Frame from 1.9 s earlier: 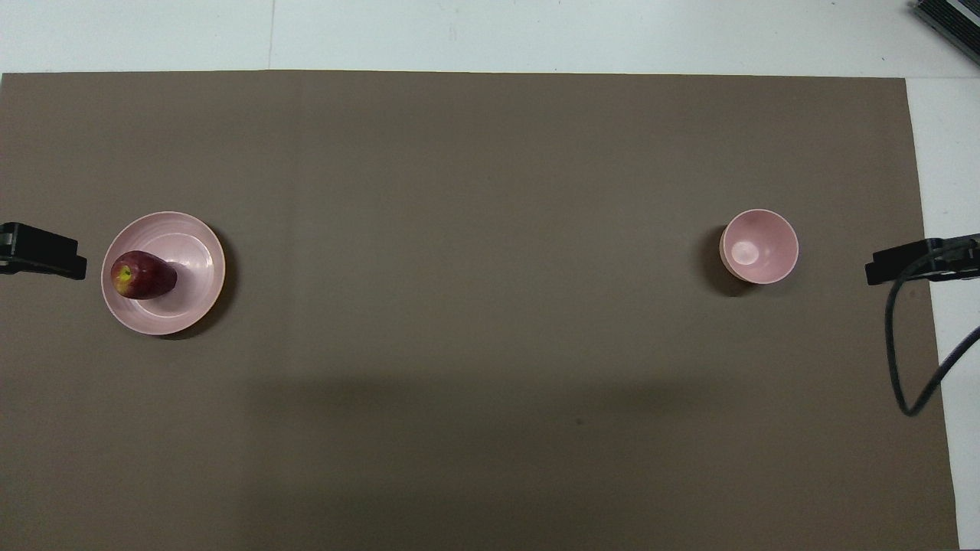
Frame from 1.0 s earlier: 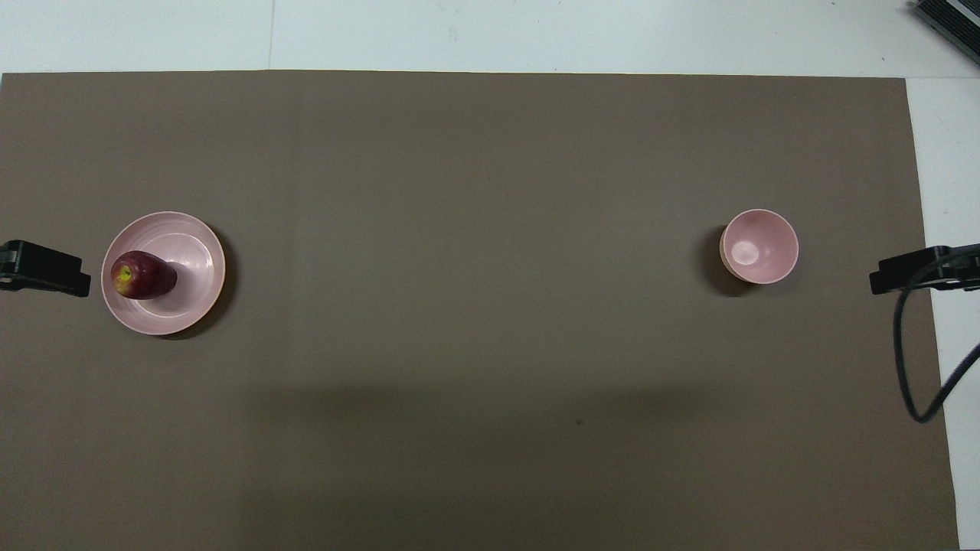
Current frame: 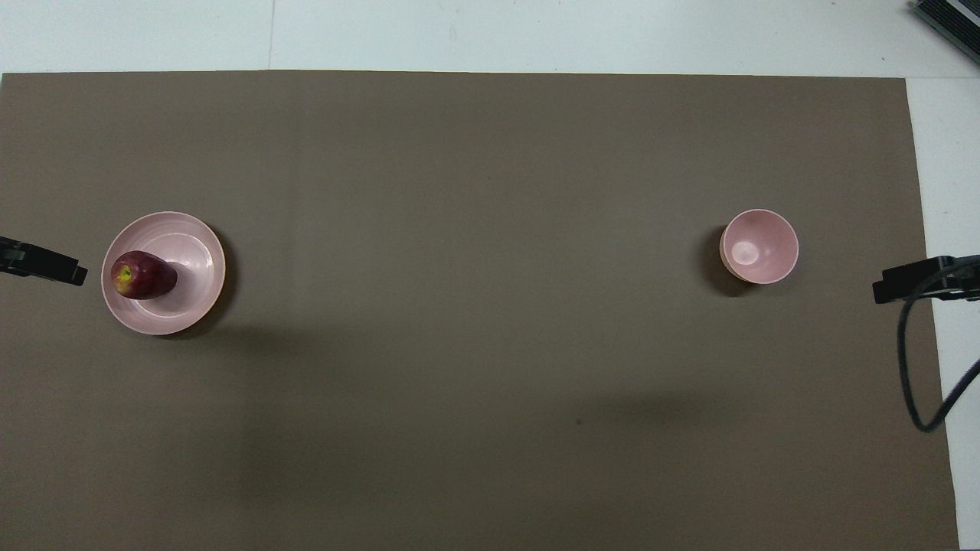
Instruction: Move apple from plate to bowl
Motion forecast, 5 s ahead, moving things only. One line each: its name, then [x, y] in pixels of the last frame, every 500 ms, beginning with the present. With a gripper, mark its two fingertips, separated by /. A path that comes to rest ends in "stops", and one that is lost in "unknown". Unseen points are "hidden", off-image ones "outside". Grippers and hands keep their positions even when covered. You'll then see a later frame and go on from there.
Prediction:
red apple: [142, 275] [142, 275] [142, 275] [142, 275] [146, 274] [162, 269] [183, 260] [219, 244] [270, 237] [347, 227] [434, 236]
robot's left gripper: [75, 276]/[6, 262] [123, 263]/[66, 254] [147, 272]/[94, 265] [159, 279]/[107, 271] [174, 283]/[132, 278] [187, 272]/[143, 275] [207, 258]/[165, 273] [240, 237]/[203, 259] [294, 224]/[262, 255] [368, 202]/[351, 254] [455, 210]/[440, 269]
robot's right gripper: [968, 290]/[884, 292] [968, 291]/[884, 293] [967, 295]/[882, 296] [966, 301]/[882, 303] [943, 302]/[862, 302] [930, 307]/[851, 304] [866, 330]/[800, 299] [812, 332]/[759, 306] [746, 331]/[717, 308] [720, 333]/[710, 311] [668, 335]/[661, 309]

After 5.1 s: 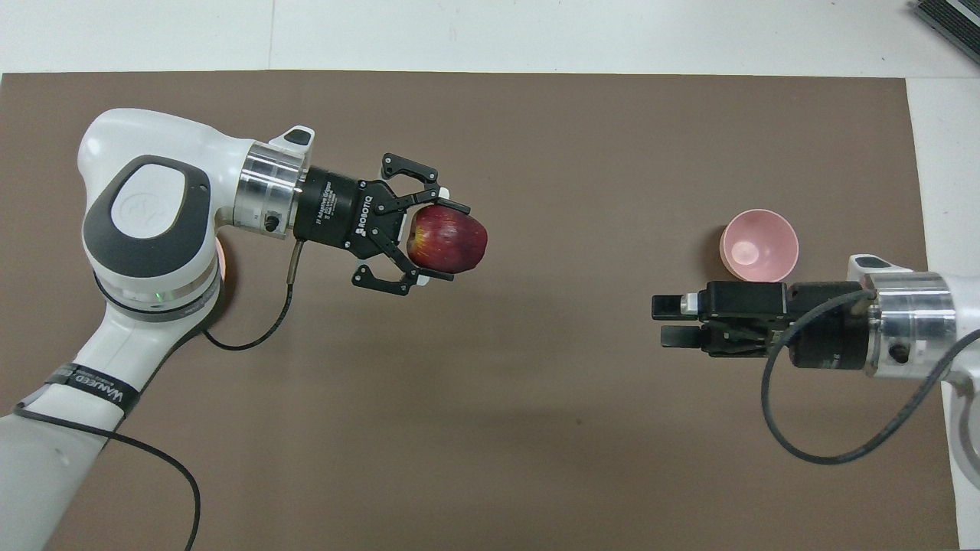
red apple: [447, 239] [552, 299] [605, 332] [635, 344] [645, 346] [657, 343] [695, 351] [739, 355] [774, 289] [761, 251] [759, 249]
robot's left gripper: [467, 213]/[452, 273] [578, 270]/[554, 335] [636, 312]/[608, 379] [669, 316]/[645, 386] [673, 317]/[648, 387] [669, 306]/[639, 393] [612, 289]/[581, 366] [521, 289]/[480, 352] [351, 305]/[296, 337] [272, 287]/[213, 311] [203, 263]/[132, 281]
robot's right gripper: [662, 334]/[655, 307] [626, 340]/[612, 311] [630, 339]/[616, 310] [633, 347]/[620, 318] [632, 352]/[622, 324] [641, 350]/[633, 320] [689, 355]/[666, 332] [748, 358]/[706, 346] [796, 281]/[744, 283] [796, 238]/[745, 247] [789, 238]/[740, 247]

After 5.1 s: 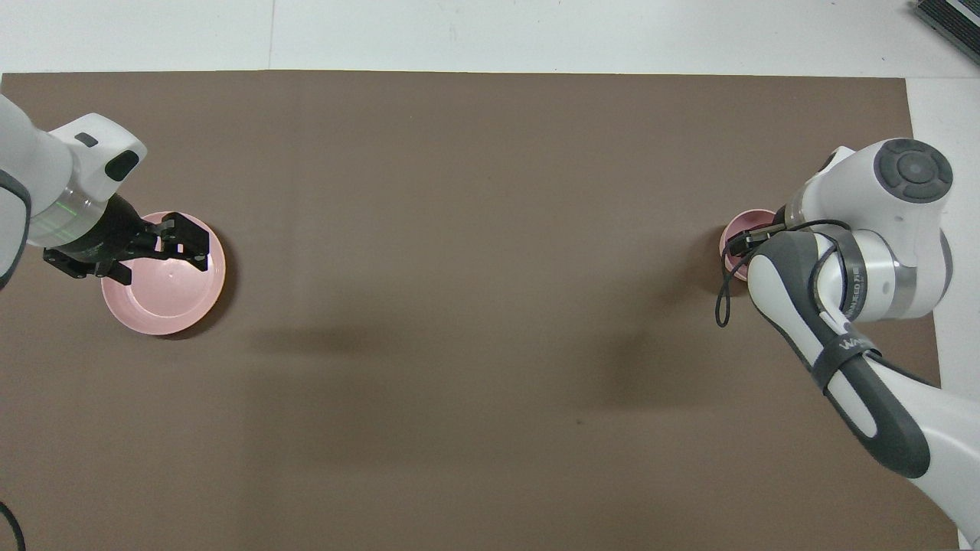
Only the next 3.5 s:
robot's left gripper: [201, 263]/[129, 275] [168, 248]/[96, 247] [136, 243]/[59, 243] [82, 245]/outside [87, 251]/outside [73, 267]/outside [63, 268]/outside [51, 276]/outside
robot's right gripper: [790, 240]/[741, 249] [791, 240]/[743, 249] [793, 241]/[743, 249] [796, 239]/[741, 248] [822, 236]/[761, 243] [906, 262]/[830, 264] outside/[916, 293] outside/[909, 301]

